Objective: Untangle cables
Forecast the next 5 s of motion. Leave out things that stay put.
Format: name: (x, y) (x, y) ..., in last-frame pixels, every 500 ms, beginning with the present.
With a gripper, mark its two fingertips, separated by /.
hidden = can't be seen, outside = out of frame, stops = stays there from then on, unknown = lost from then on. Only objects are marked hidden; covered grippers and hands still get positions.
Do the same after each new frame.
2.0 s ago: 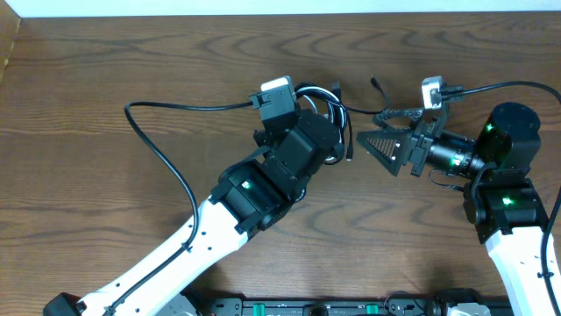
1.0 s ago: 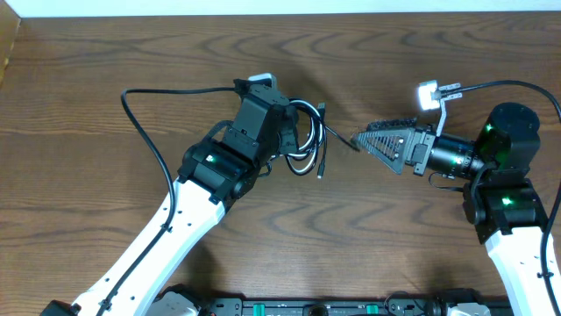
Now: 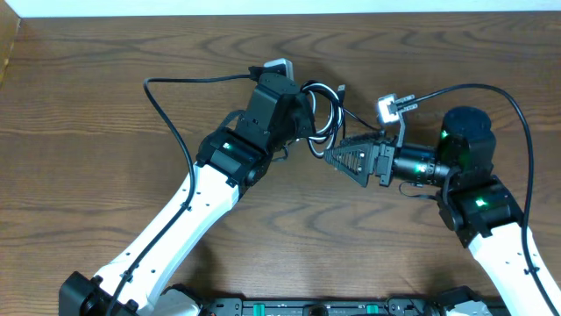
black cable: (329, 118) (330, 118) (342, 118) (342, 118) (339, 118) (336, 118) (334, 121) (333, 126) (332, 122) (338, 123) (335, 130)
white cable: (322, 119) (323, 119) (335, 119) (336, 122) (333, 125) (330, 128) (328, 131) (326, 134) (325, 131) (334, 128) (328, 134)
robot's left gripper: (302, 105)/(304, 105) (305, 106)/(307, 105) (317, 110)/(319, 109) (322, 112)/(324, 111) (323, 114)/(325, 113) (321, 113)/(322, 113) (318, 112)/(320, 112) (319, 110)/(320, 110) (310, 111)/(311, 110) (317, 115)/(319, 115) (303, 122)/(304, 122)
robot's right gripper: (325, 154)/(340, 144) (325, 151)/(337, 139) (325, 152)/(337, 138) (328, 147)/(335, 139) (332, 142)/(332, 142) (330, 153)/(330, 153) (330, 170)/(330, 170) (330, 177)/(330, 177) (335, 166)/(335, 166) (356, 147)/(356, 147) (353, 139)/(353, 139)

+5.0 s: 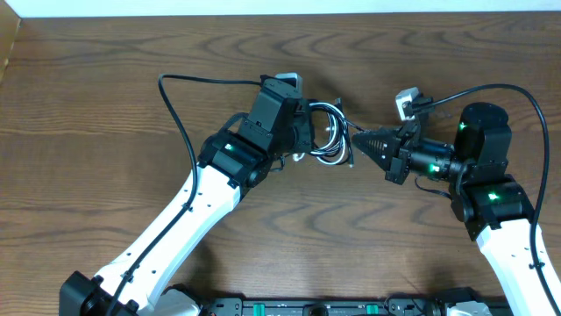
black cable: (335, 130) (333, 128) (336, 126) (341, 123) (345, 119) (347, 120) (348, 120) (346, 119) (348, 121) (352, 121) (357, 122)
white cable: (328, 134) (327, 132) (331, 129) (336, 126) (341, 123) (342, 123) (343, 123) (342, 122) (344, 124) (345, 123) (350, 125)
robot's left gripper: (303, 122)/(304, 122) (302, 120)/(303, 120) (317, 113)/(319, 113) (317, 112)/(319, 112) (319, 108)/(321, 108) (320, 108)/(322, 109) (322, 110)/(324, 110) (318, 109)/(320, 109) (322, 111)/(323, 111) (327, 113)/(329, 113) (334, 118)/(336, 118)
robot's right gripper: (353, 139)/(353, 139) (348, 150)/(352, 143) (345, 157)/(358, 144) (345, 159)/(358, 146) (346, 160)/(359, 147) (346, 156)/(354, 144) (346, 156)/(355, 143) (346, 158)/(356, 146) (347, 155)/(358, 142) (346, 153)/(357, 139) (348, 147)/(359, 133)

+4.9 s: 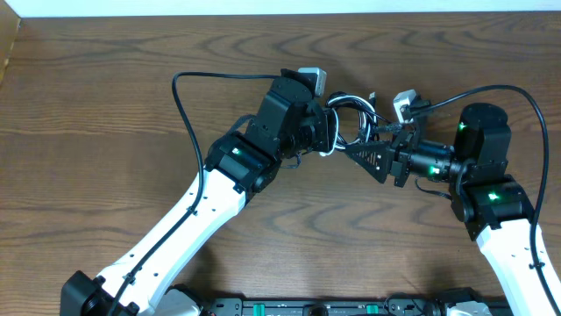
black cable: (357, 122) (360, 124) (356, 126) (352, 125) (349, 125) (347, 125) (345, 126) (344, 126) (349, 128) (352, 129) (342, 122)
white cable: (349, 125) (353, 127) (351, 128) (345, 127) (341, 126) (338, 127) (337, 128) (335, 129) (341, 131) (345, 132) (336, 122)
robot's left gripper: (333, 117)/(335, 117) (340, 122)/(341, 122) (338, 123)/(340, 123) (333, 118)/(335, 118) (328, 114)/(330, 114) (330, 107)/(332, 107) (328, 107)/(330, 107) (321, 111)/(323, 110) (329, 115)/(331, 114) (332, 116)/(334, 116) (315, 107)/(316, 107)
robot's right gripper: (347, 149)/(358, 135) (358, 135)/(359, 134) (358, 135)/(358, 135) (353, 152)/(353, 152) (350, 159)/(350, 159) (350, 165)/(350, 165) stops

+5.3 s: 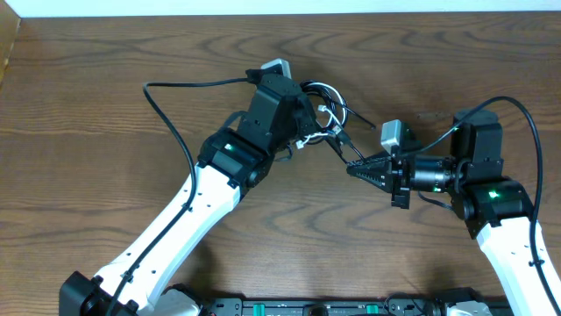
black cable: (331, 118) (332, 114) (334, 120) (336, 133) (343, 141) (349, 141) (349, 139) (351, 157) (353, 176) (360, 170) (364, 156)
white cable: (325, 112) (325, 110) (327, 115) (334, 131) (343, 141) (349, 140) (349, 140) (353, 158) (358, 175) (359, 172) (361, 154)
robot's left gripper: (303, 104)/(304, 103) (297, 101)/(299, 101) (306, 109)/(307, 109) (321, 125)/(323, 125) (342, 130)/(344, 130) (349, 134)/(350, 135) (345, 141)/(346, 142) (348, 156)/(349, 158) (356, 173)/(356, 175) (360, 164)/(361, 166) (323, 125)/(336, 139)
robot's right gripper: (349, 168)/(349, 168) (346, 172)/(367, 145) (353, 152)/(384, 137) (368, 136)/(406, 131) (370, 139)/(408, 136) (360, 148)/(393, 136) (354, 160)/(381, 134) (352, 166)/(378, 129) (356, 162)/(369, 138) (360, 153)/(360, 153) (372, 142)/(372, 142)

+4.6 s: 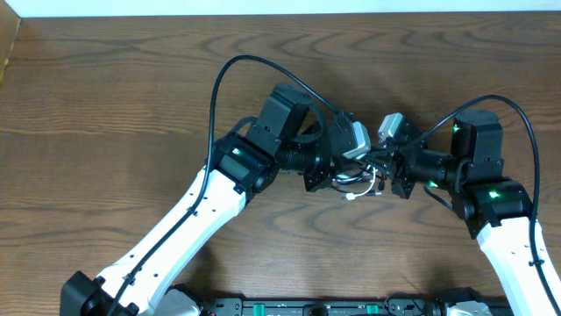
black cable: (360, 170) (365, 152) (367, 136) (369, 120) (364, 132) (359, 143) (340, 142) (323, 126) (341, 126) (353, 129) (365, 133)
white cable: (359, 172) (362, 149) (364, 134) (366, 118) (361, 133) (356, 147) (340, 144) (325, 128) (342, 130) (353, 136) (365, 142)
robot's left gripper: (358, 159)/(360, 166) (307, 114)/(325, 127) (292, 109)/(322, 115) (308, 112)/(343, 118) (302, 106)/(334, 118) (333, 129)/(344, 145) (338, 137)/(339, 138) (310, 118)/(312, 119) (333, 124)/(335, 125) (342, 129)/(343, 130) (359, 145)/(360, 146)
robot's right gripper: (360, 153)/(360, 153) (378, 136)/(378, 136) (383, 123)/(383, 123) (382, 111)/(382, 111) (375, 122)/(375, 122) (372, 137)/(372, 137) (369, 162)/(373, 120) (369, 132)/(384, 115) (365, 121)/(374, 126) (360, 120)/(365, 125) (362, 120)/(364, 123)

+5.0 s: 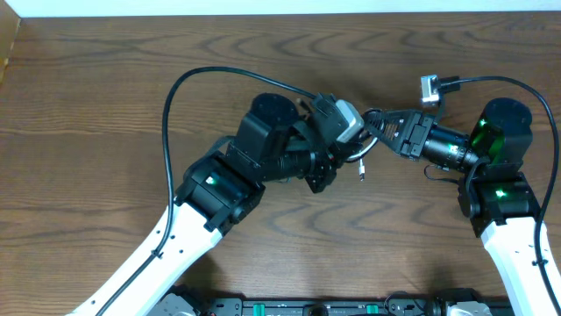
black cable: (365, 133) (364, 129) (360, 126) (340, 117) (345, 119) (354, 124) (352, 128) (357, 134) (343, 137) (329, 132) (316, 122)
white cable: (365, 142) (366, 137) (362, 135) (342, 122) (347, 122) (354, 129) (354, 132) (355, 140) (349, 142) (337, 137) (319, 126)
robot's left gripper: (359, 145)/(360, 146) (357, 144)/(358, 145) (342, 127)/(344, 129) (317, 108)/(319, 109) (336, 110)/(338, 111) (345, 117)/(346, 119) (331, 116)/(332, 117) (331, 125)/(333, 126) (319, 114)/(320, 116) (301, 103)/(302, 105) (292, 96)/(293, 97)
robot's right gripper: (362, 120)/(364, 123) (363, 120)/(364, 120) (364, 120)/(364, 120) (364, 120)/(364, 120) (356, 126)/(363, 123) (349, 131)/(349, 131) (367, 134)/(367, 134) (386, 136)/(386, 136) (385, 150)/(385, 150) (388, 157)/(388, 157) (383, 146)/(406, 164)

